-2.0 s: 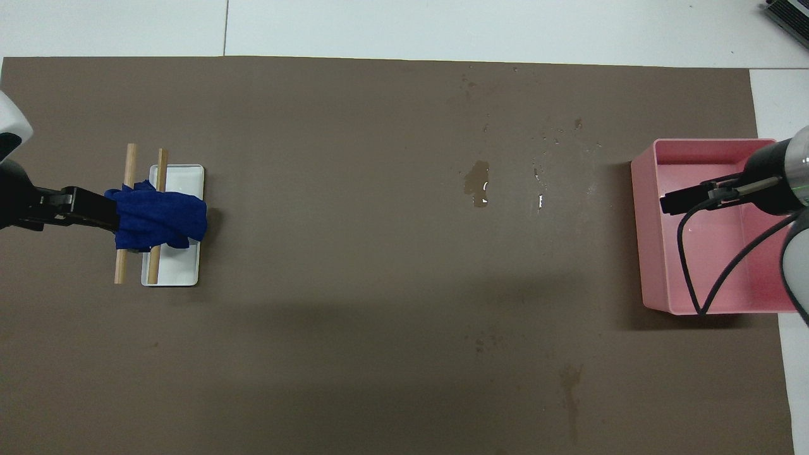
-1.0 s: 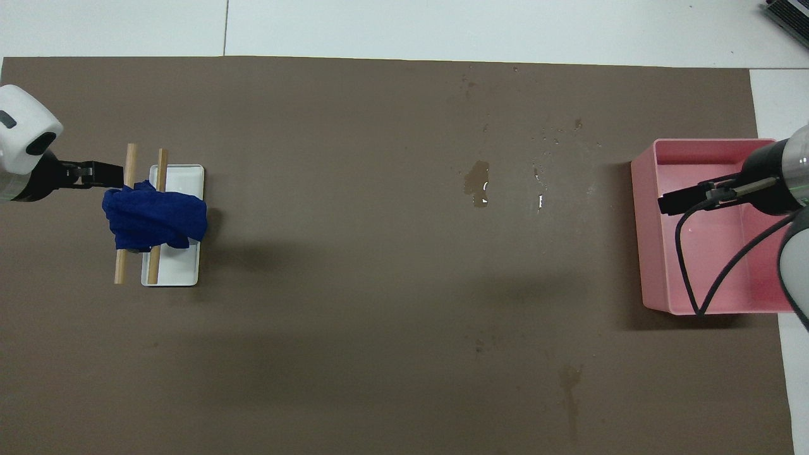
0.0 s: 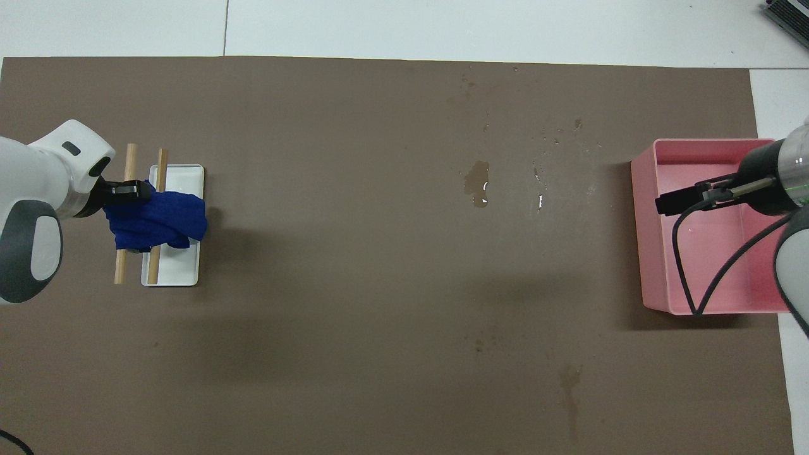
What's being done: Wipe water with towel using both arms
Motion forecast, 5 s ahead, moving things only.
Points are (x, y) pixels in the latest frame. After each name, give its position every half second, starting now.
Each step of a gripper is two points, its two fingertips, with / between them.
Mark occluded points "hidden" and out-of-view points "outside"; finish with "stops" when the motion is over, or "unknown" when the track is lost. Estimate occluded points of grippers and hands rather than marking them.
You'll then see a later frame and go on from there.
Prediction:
blue towel: (155, 217) (154, 215) (149, 217) (269, 194) (379, 181) (464, 198) (477, 213) (475, 214) (471, 212) (472, 229) (476, 220)
robot's left gripper: (140, 194)/(98, 198) (124, 195)/(110, 196) (133, 192)/(125, 196) (245, 177)/(243, 187) (348, 154)/(351, 165) (435, 183)/(439, 193) (451, 199)/(455, 209) (455, 203)/(459, 214) (457, 206)/(462, 216) (422, 168)/(436, 218) (340, 127)/(326, 189)
robot's right gripper: (720, 192)/(661, 205) (719, 192)/(660, 206) (716, 193)/(657, 206) (679, 201)/(624, 202) (588, 217)/(548, 185) (502, 228)/(476, 175) (494, 229)/(477, 173) (482, 226)/(469, 184) (474, 210)/(471, 199) (481, 227)/(475, 220) (479, 234)/(472, 231)

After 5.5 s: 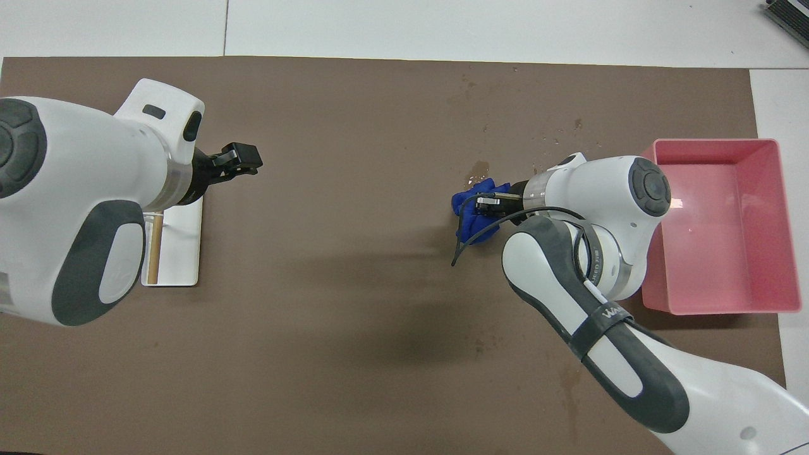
blue towel: (480, 211) (478, 199) (475, 180) (477, 166) (492, 152) (502, 140) (512, 127) (550, 147) (611, 182) (695, 193) (706, 200)
robot's left gripper: (250, 165)/(196, 189) (174, 200)/(110, 195) (115, 196)/(45, 193) (104, 204)/(35, 202) (111, 202)/(43, 199) (112, 204)/(44, 200) (112, 204)/(44, 200) (113, 202)/(45, 199) (117, 192)/(50, 188) stops
robot's right gripper: (481, 212)/(475, 210) (474, 191)/(468, 190) (470, 165)/(464, 165) (473, 154)/(466, 154) (489, 140)/(483, 140) (500, 128)/(494, 130) (516, 116)/(509, 118) (554, 135)/(546, 138) (616, 180)/(607, 183) (712, 191)/(704, 195) (721, 200)/(715, 206)

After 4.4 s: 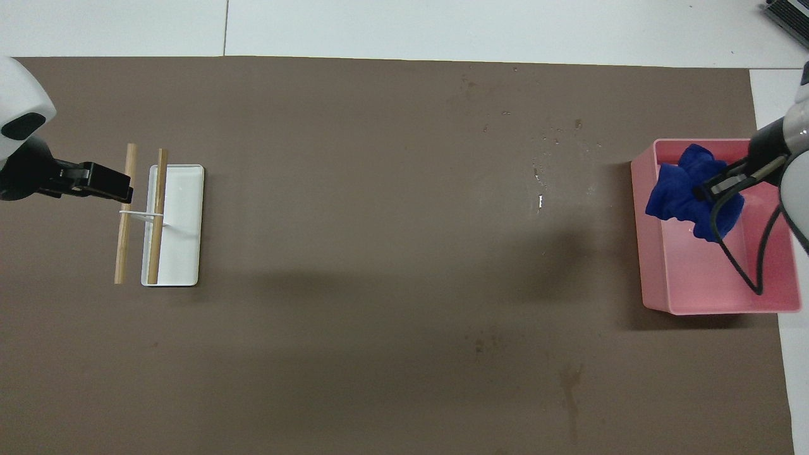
blue towel: (694, 192) (703, 198) (719, 209) (690, 224) stops
robot's right gripper: (703, 189)/(695, 193) (717, 200)/(710, 205) (735, 210)/(729, 215) (741, 195)/(719, 219) (739, 173)/(694, 208) (690, 190)/(632, 211) (681, 190)/(617, 206) (684, 190)/(620, 204) (695, 183)/(632, 195) (710, 183)/(646, 193) (734, 183)/(670, 189)

